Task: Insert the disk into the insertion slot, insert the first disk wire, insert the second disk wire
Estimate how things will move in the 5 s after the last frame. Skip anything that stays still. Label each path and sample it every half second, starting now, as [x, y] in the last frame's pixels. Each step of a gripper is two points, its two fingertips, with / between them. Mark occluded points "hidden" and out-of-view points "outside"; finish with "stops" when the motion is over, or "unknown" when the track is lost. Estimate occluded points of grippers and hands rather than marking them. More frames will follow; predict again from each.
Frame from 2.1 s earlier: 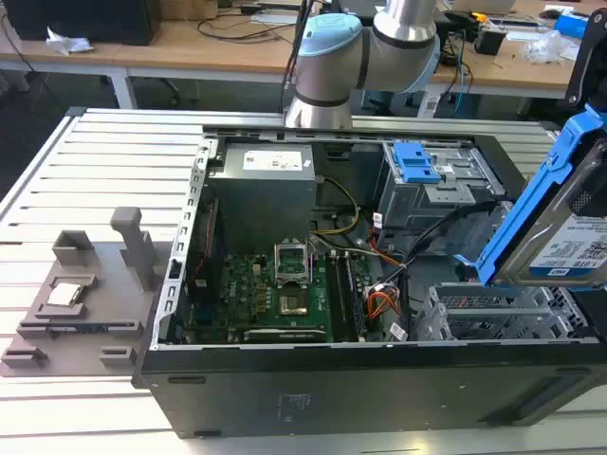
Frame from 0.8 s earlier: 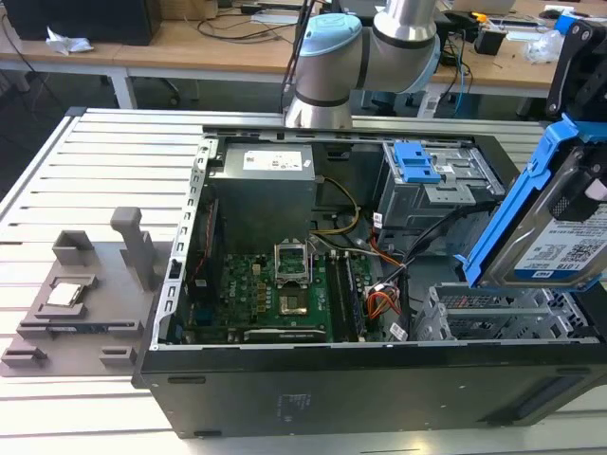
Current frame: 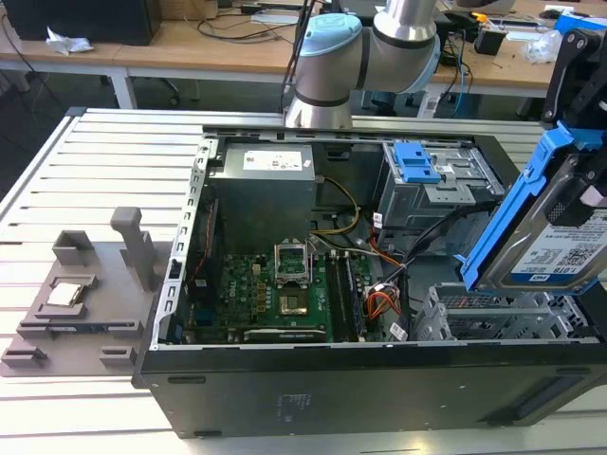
hard disk in blue caddy: [571, 216] [567, 220] [565, 223] [562, 227] [559, 231] [556, 234] [553, 238] [551, 241] [548, 244] [543, 240] [538, 238]
gripper: [547, 189]/[565, 214] [543, 194]/[561, 218] [541, 197]/[559, 222] [538, 201]/[556, 226] [536, 204]/[553, 229] [533, 208]/[551, 232] [530, 212]/[547, 237] [528, 216]/[544, 241] [525, 219]/[541, 244] [521, 215]/[537, 239] [516, 215]/[531, 239]

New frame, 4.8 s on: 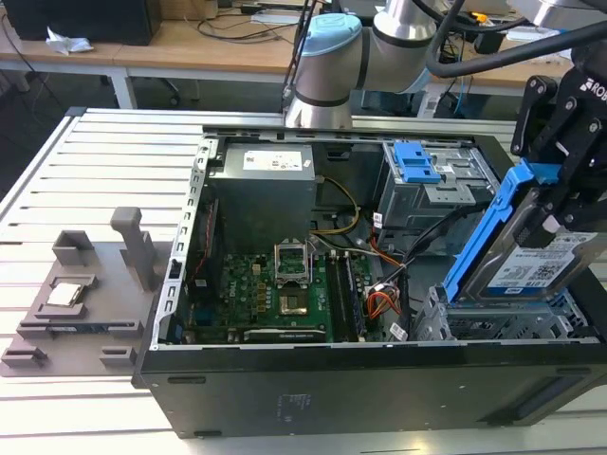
hard disk in blue caddy: [540, 237] [537, 240] [534, 242] [530, 245] [527, 250] [525, 253] [523, 256] [520, 260] [516, 264] [514, 268] [513, 270]
gripper: [518, 212]/[533, 236] [514, 217]/[529, 241] [511, 217]/[526, 240] [507, 222]/[521, 245] [505, 225]/[519, 248] [504, 227]/[517, 250] [502, 230]/[515, 253] [499, 235]/[512, 257] [496, 239]/[509, 262] [493, 243]/[506, 266] [492, 246]/[504, 269]

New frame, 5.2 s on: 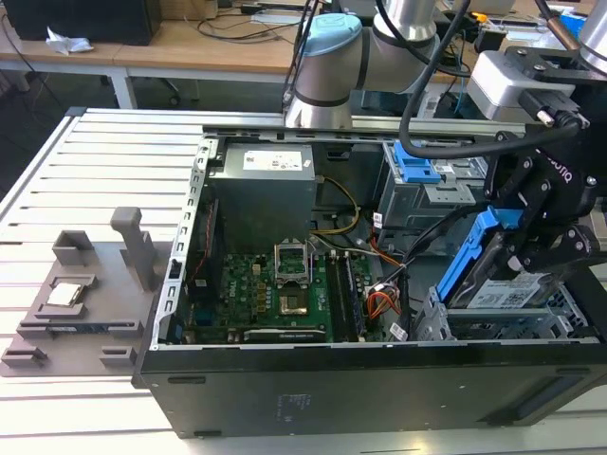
hard disk in blue caddy: [512, 271] [483, 316] [471, 335] stops
gripper: [492, 246]/[504, 269] [490, 243]/[506, 272] [490, 243]/[506, 272] [494, 252]/[500, 264] [497, 258]/[497, 258] [497, 258]/[497, 258] [504, 258]/[504, 258] [526, 256]/[527, 257] [527, 260]/[527, 261] [528, 263]/[528, 263] [527, 266]/[528, 266]

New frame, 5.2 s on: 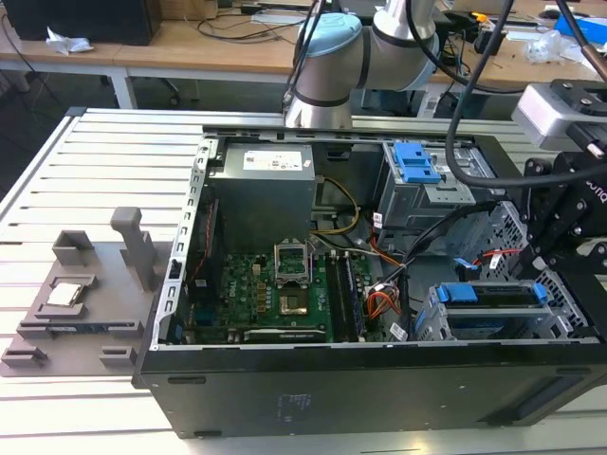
gripper: [527, 267]/[527, 267] [525, 271]/[525, 272] [523, 274]/[523, 275] [522, 274]/[523, 275] [522, 275]/[523, 275] [519, 270]/[526, 281] [517, 267]/[528, 284] [517, 268]/[529, 284] [515, 263]/[527, 279] [511, 252]/[523, 268] [513, 250]/[525, 265]

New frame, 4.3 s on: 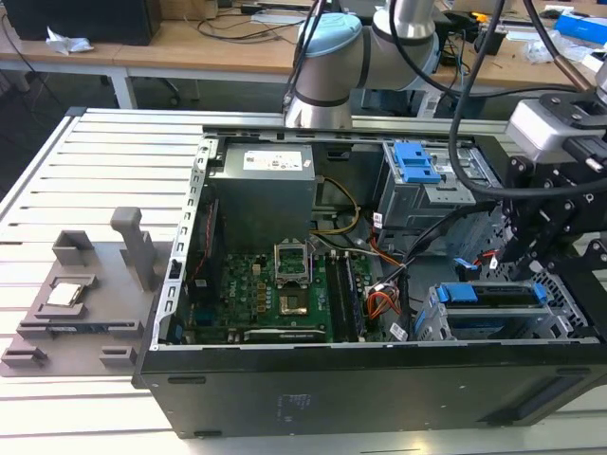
gripper: [512, 255]/[524, 270] [511, 250]/[523, 265] [516, 248]/[529, 263] [521, 247]/[534, 262] [525, 246]/[538, 260] [528, 245]/[541, 260] [528, 246]/[542, 260] [528, 245]/[541, 259] [528, 243]/[542, 257] [530, 239]/[544, 254] [524, 230]/[538, 244]

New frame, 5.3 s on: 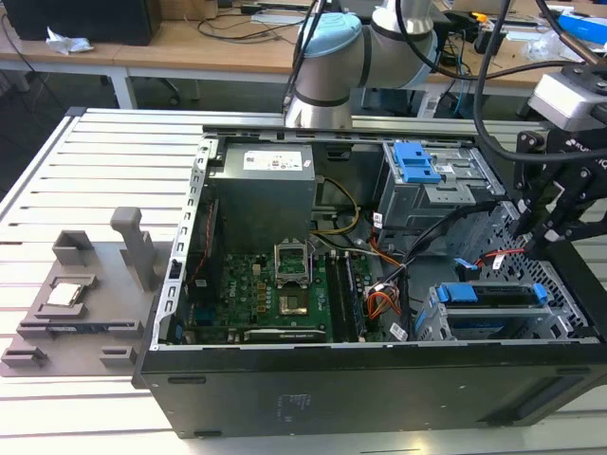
red power cable with black connector: [506, 253] [506, 253] [506, 253] [506, 253] [506, 253] [506, 253] [506, 253] [508, 252] [507, 251] [503, 250] [491, 249]
gripper: [524, 230]/[538, 243] [532, 235]/[546, 248] [537, 237]/[551, 251] [537, 242]/[552, 255] [537, 242]/[552, 255] [542, 247]/[547, 251] [542, 247]/[547, 251] [543, 245]/[548, 250] [544, 243]/[549, 248] [540, 243]/[545, 248] [519, 244]/[524, 248]

